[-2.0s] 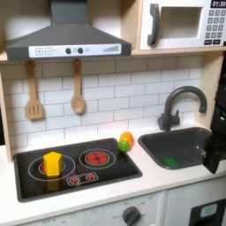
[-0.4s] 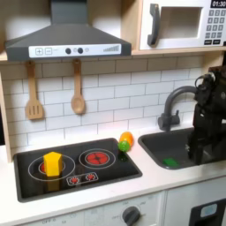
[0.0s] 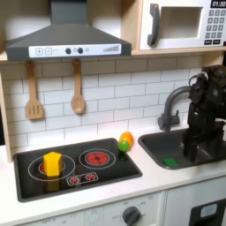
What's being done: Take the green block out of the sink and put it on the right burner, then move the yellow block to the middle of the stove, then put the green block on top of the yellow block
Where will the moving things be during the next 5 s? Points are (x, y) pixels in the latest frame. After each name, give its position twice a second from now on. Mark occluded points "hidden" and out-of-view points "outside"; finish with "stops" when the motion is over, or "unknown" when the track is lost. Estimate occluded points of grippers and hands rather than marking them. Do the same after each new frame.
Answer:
gripper: (201, 152) (194, 153) (188, 160) (187, 165) (183, 166) (180, 167) (182, 160) (179, 154) (174, 155) (177, 160) (177, 156)

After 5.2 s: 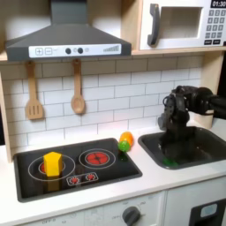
gripper: (177, 151) (177, 152) (175, 158) (173, 158) (173, 157) (173, 157) (171, 158) (169, 161) (168, 163) stops

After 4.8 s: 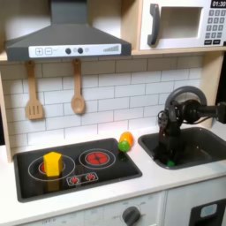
green block: (168, 169) (170, 169) (173, 169) (176, 167) (182, 161) (184, 153) (178, 149) (166, 147) (162, 147) (155, 149) (144, 151)
gripper: (167, 163) (170, 164) (174, 163) (177, 162) (182, 154) (184, 145) (179, 142) (167, 139) (162, 140) (157, 141) (141, 145)

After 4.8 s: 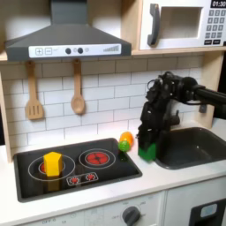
green block: (147, 151) (138, 152) (129, 154) (119, 156) (117, 156) stops
gripper: (149, 143) (132, 144) (123, 144) (118, 147) (118, 151) (118, 152) (118, 153) (117, 160) (118, 158) (119, 151) (121, 145)

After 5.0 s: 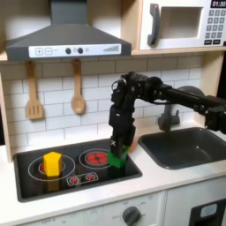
gripper: (121, 145) (134, 145) (146, 154) (147, 155) (147, 155) (147, 155) (147, 155) (147, 154) (133, 149) (114, 150) (103, 151)

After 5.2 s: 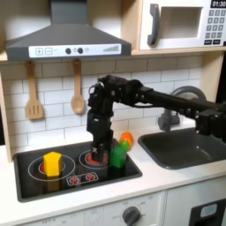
gripper: (101, 151) (100, 150) (108, 152) (117, 155) (134, 149) (133, 144) (132, 145) (132, 145) (132, 145) (119, 142) (102, 141)

